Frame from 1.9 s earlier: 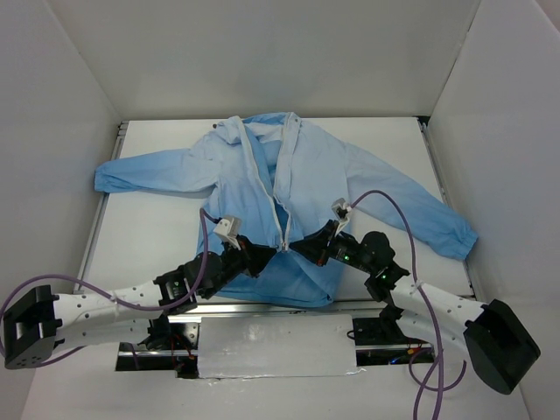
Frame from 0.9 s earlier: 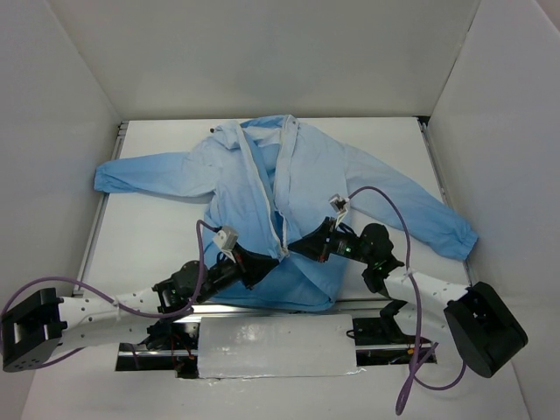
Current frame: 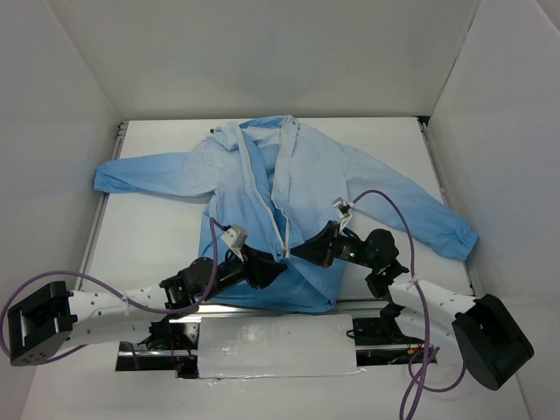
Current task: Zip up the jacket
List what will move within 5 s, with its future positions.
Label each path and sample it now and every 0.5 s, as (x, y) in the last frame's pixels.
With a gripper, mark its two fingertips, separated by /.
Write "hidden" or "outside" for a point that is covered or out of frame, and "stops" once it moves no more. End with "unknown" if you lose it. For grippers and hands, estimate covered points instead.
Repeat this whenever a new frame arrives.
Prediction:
robot's left gripper: (276, 256)/(286, 264) (280, 257)/(282, 258) (277, 264)/(278, 265) (279, 271)/(280, 272) stops
robot's right gripper: (291, 250)/(291, 249) (291, 251)/(291, 250) (290, 253)/(290, 252) (286, 254)/(287, 253) (285, 254)/(289, 248) (294, 231)/(307, 223) (294, 261)/(301, 258) (288, 272)/(294, 276) (285, 273)/(289, 278) (287, 271)/(289, 275) (287, 270)/(290, 272)

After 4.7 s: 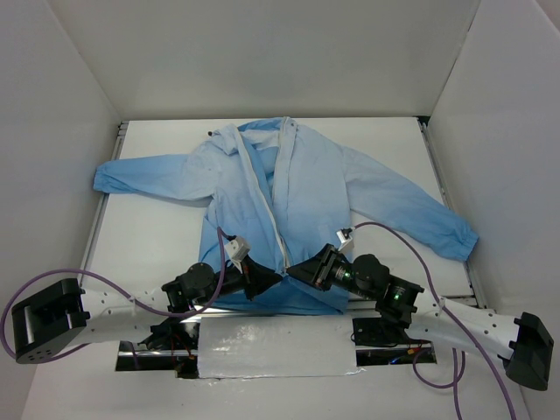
robot's left gripper: (281, 275)/(282, 276) (281, 275)/(282, 276) (281, 276)/(282, 277) (281, 277)/(282, 278) (280, 277)/(281, 278) (280, 274)/(280, 275) (281, 267)/(282, 268) (278, 270)/(279, 271) (275, 273)/(276, 274) (273, 272)/(274, 273) (276, 264)/(277, 265)
robot's right gripper: (287, 269)/(290, 272) (288, 271)/(289, 271) (289, 271)/(289, 271) (286, 265)/(286, 265) (287, 266)/(287, 266) (284, 253)/(284, 253) (284, 230)/(284, 230) (287, 240)/(287, 240) (292, 251)/(292, 251) (286, 247)/(286, 247) (291, 230)/(291, 230)

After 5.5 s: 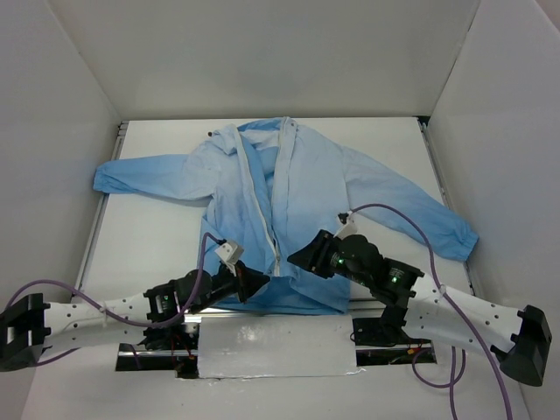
robot's left gripper: (268, 276)/(269, 277) (269, 280)/(270, 281) (268, 278)/(270, 279) (269, 278)/(270, 279) (269, 278)/(270, 279) (269, 279)/(270, 280) (269, 279)/(270, 280) (269, 280)/(270, 281) (271, 275)/(272, 276) (256, 267)/(263, 271) (268, 268)/(278, 271)
robot's right gripper: (289, 257)/(297, 261) (275, 274)/(283, 264) (272, 276)/(281, 267) (276, 268)/(280, 264) (276, 267)/(281, 263) (279, 267)/(282, 264) (277, 269)/(280, 266) (281, 267)/(281, 267) (279, 250)/(279, 250) (276, 248)/(276, 248) (279, 257)/(279, 257)

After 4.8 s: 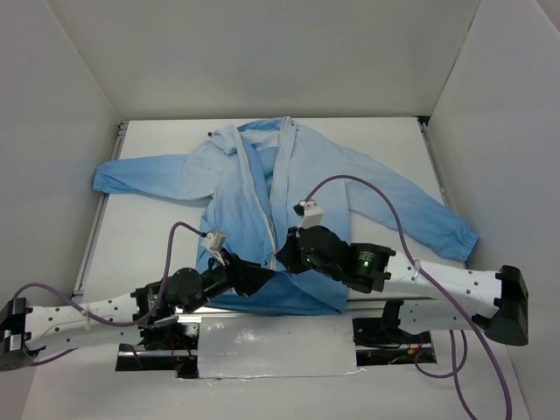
robot's left gripper: (264, 266)/(274, 271) (269, 267)/(280, 268) (263, 265)/(275, 268) (265, 264)/(273, 267) (269, 268)/(272, 269) (266, 271)/(269, 271) (256, 279)/(260, 279) (247, 286)/(252, 286) stops
robot's right gripper: (278, 255)/(278, 255) (282, 257)/(282, 257) (281, 258)/(281, 258) (275, 262)/(275, 262) (275, 263)/(275, 263) (279, 254)/(279, 254) (283, 208)/(283, 208) (276, 221)/(282, 219) (259, 249)/(263, 246) stops

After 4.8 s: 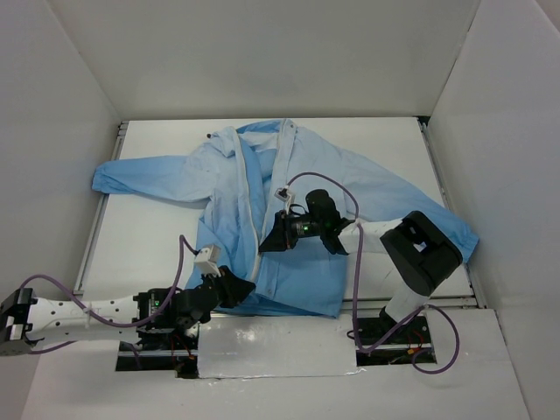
robot's left gripper: (249, 283)/(253, 283) (248, 282)/(252, 282) (248, 283)/(253, 283) (249, 283)/(254, 283) (249, 283)/(254, 283) (249, 282)/(253, 282) (246, 275)/(250, 275) (250, 277)/(254, 278) (252, 273)/(256, 273) (260, 272)/(263, 274) (261, 276)/(264, 278)
robot's right gripper: (258, 249)/(261, 247) (258, 251)/(260, 249) (257, 250)/(260, 248) (257, 249)/(258, 248) (257, 249)/(258, 249) (259, 245)/(259, 245) (258, 228)/(258, 228) (269, 212)/(269, 212) (276, 174)/(276, 174) (294, 147)/(294, 147) (302, 149)/(302, 149)

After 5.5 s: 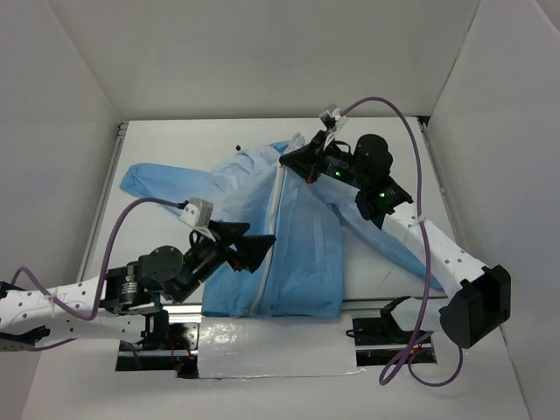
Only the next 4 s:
light blue zip jacket: (283, 224) (281, 227) (282, 230) (286, 233) (289, 221) (293, 197) stops
robot's left gripper: (249, 225)/(275, 236) (261, 200)/(291, 206) (280, 220)/(281, 220) (263, 242)/(263, 242) (266, 233)/(266, 234) (268, 191)/(273, 191) (242, 202)/(271, 199) (152, 192)/(185, 177) (95, 237)/(131, 216)
robot's right gripper: (280, 159)/(280, 159) (276, 177)/(276, 177) (274, 165)/(274, 165) (281, 135)/(281, 135) (297, 93)/(297, 93) (321, 60)/(321, 60) (328, 43)/(349, 47) (367, 161)/(396, 160) (411, 240)/(444, 242)

